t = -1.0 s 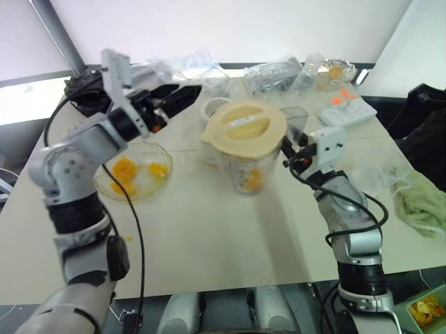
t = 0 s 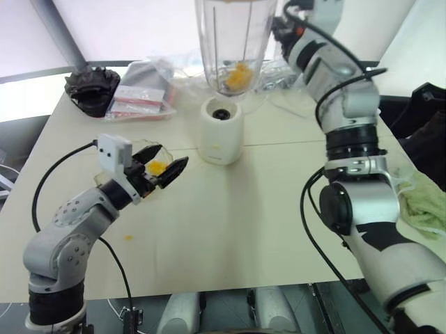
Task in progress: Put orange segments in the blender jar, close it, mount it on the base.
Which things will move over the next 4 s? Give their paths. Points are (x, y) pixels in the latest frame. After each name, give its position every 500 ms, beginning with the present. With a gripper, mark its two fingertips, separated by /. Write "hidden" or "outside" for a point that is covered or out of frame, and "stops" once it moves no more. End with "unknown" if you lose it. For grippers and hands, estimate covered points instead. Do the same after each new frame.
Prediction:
clear blender jar with beige lid and orange segments: (236, 30) (227, 47) (221, 53) (217, 59) (217, 65) stops
right gripper: (272, 23)/(279, 19) (257, 47)/(266, 43) (251, 52)/(260, 48) (248, 60)/(256, 56) (247, 68)/(256, 64) (247, 69)/(256, 65) (244, 68)/(254, 64) (240, 89)/(260, 81) (239, 127)/(270, 115)

